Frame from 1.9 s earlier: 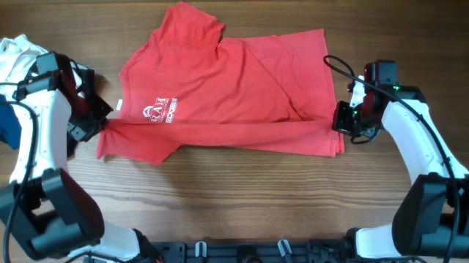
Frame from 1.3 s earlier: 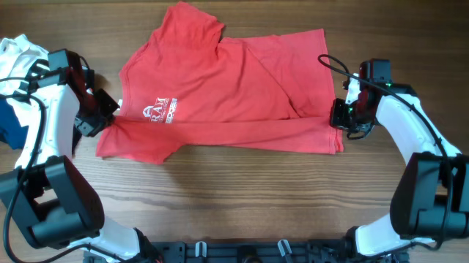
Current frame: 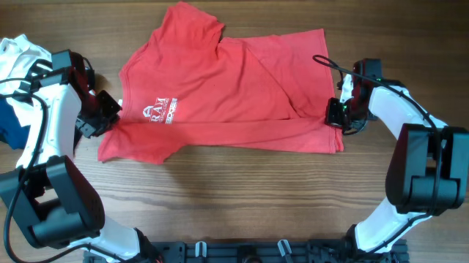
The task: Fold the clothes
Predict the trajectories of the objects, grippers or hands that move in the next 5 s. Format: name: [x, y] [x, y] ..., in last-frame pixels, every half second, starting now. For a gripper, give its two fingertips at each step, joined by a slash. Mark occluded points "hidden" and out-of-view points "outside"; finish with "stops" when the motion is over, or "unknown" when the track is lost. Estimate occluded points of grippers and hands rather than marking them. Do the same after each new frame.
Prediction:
robot's left gripper: [112, 127]/[117, 124] [106, 137]/[114, 131] [101, 141]/[116, 130] [110, 137]/[110, 137] [99, 135]/[113, 125] [124, 138]/[124, 138] [166, 149]/[182, 147] [161, 155]/[179, 154] [164, 141]/[164, 141] [155, 101]/[158, 101] [165, 141]/[179, 139]

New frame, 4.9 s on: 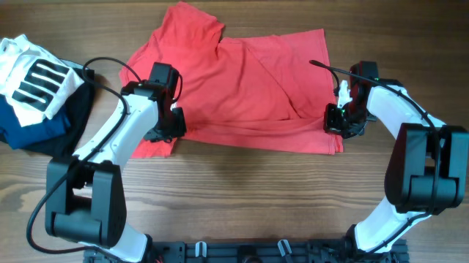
robot's left gripper: [164, 137]/[178, 134] [176, 138]/[176, 138] [174, 135]/[174, 135] [170, 98]/[170, 98] [167, 130]/[183, 128] [177, 135]/[177, 135] [173, 95]/[173, 95] [169, 96]/[169, 96] [169, 98]/[169, 98] [169, 98]/[169, 98] [168, 102]/[168, 102]
robot's right gripper: [328, 132]/[328, 132] [328, 132]/[328, 132] [334, 137]/[335, 137] [337, 131]/[338, 131] [337, 130]/[339, 131] [338, 131]/[339, 131] [338, 131]/[340, 131] [334, 122]/[341, 124] [329, 123]/[334, 125] [329, 124]/[330, 124] [337, 114]/[337, 114]

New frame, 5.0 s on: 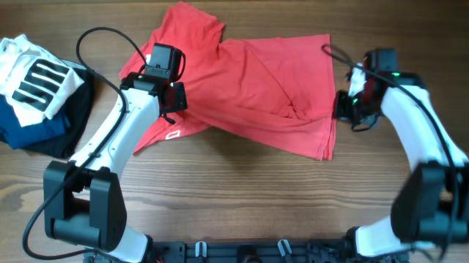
robot's right gripper: [337, 114]/[337, 114] [325, 129]/[337, 132] [325, 135]/[326, 135] [332, 132]/[332, 132] [328, 139]/[333, 141] [319, 152]/[324, 153] [321, 140]/[329, 143] [325, 125]/[332, 128] [324, 133]/[325, 133] [354, 102]/[361, 105] [318, 127]/[327, 130]

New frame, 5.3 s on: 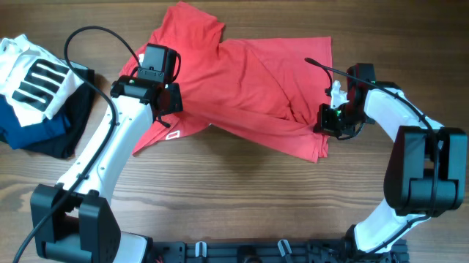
red t-shirt: [224, 88] [224, 88] [224, 88] [224, 88] [224, 89] [224, 89] [227, 83] [231, 80] [229, 83] stops
robot's left gripper: [162, 102]/[162, 102] [162, 102]/[162, 102] [162, 102]/[162, 102] [162, 102]/[162, 102] [162, 102]/[162, 102] [162, 102]/[162, 102] [163, 98]/[163, 98] [156, 90]/[156, 90] [136, 87]/[136, 87] [180, 121]/[192, 120] [193, 126]/[203, 126]
robot's right gripper: [315, 131]/[316, 131] [339, 109]/[339, 109] [326, 129]/[336, 132] [312, 128]/[320, 131] [309, 130]/[315, 132] [312, 133]/[312, 133] [343, 102]/[343, 102] [351, 87]/[352, 87] [370, 92]/[370, 92] [368, 96]/[368, 96] [367, 97]/[367, 97]

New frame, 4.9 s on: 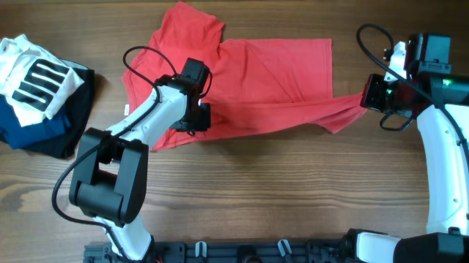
red t-shirt: [227, 86] [227, 86] [231, 83] [227, 85] [227, 85] [227, 85] [230, 79] [213, 86] stops
robot's left gripper: [191, 127]/[203, 127] [198, 131]/[198, 131] [156, 78]/[156, 78] [150, 72]/[150, 72] [170, 96]/[187, 92] [188, 98]/[188, 98] [132, 67]/[133, 66] [119, 87]/[120, 86] [124, 91]/[125, 90] stops
robot's right gripper: [367, 97]/[367, 97] [367, 97]/[367, 97] [365, 96]/[365, 96] [350, 98]/[350, 98] [350, 102]/[350, 102] [350, 103]/[350, 103] [365, 95]/[365, 95] [365, 99]/[367, 99] [270, 124]/[286, 121] [263, 102]/[279, 100] [271, 106]/[271, 106]

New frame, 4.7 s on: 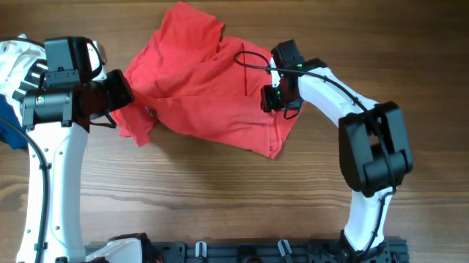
red t-shirt: [213, 86] [214, 87] [215, 88] [215, 88] [215, 88] [214, 84] [213, 77] [186, 97] [158, 121] [156, 126] [156, 126]
robot's left gripper: [123, 91]/[124, 91] [123, 91]/[124, 91] [123, 91]/[125, 91] [123, 91]/[125, 91] [123, 91]/[125, 91] [123, 91]/[125, 91] [122, 81]/[122, 81] [95, 72]/[95, 72] [75, 77]/[75, 77] [84, 72]/[84, 72] [83, 72]/[83, 72]
robot's right gripper: [263, 107]/[279, 106] [272, 104]/[273, 104] [285, 92]/[286, 92] [278, 94]/[294, 94] [272, 99]/[287, 99] [281, 102]/[281, 102] [310, 74]/[310, 74] [404, 70]/[404, 70] [407, 80]/[407, 80] [265, 115]/[275, 112] [195, 187]/[211, 173]

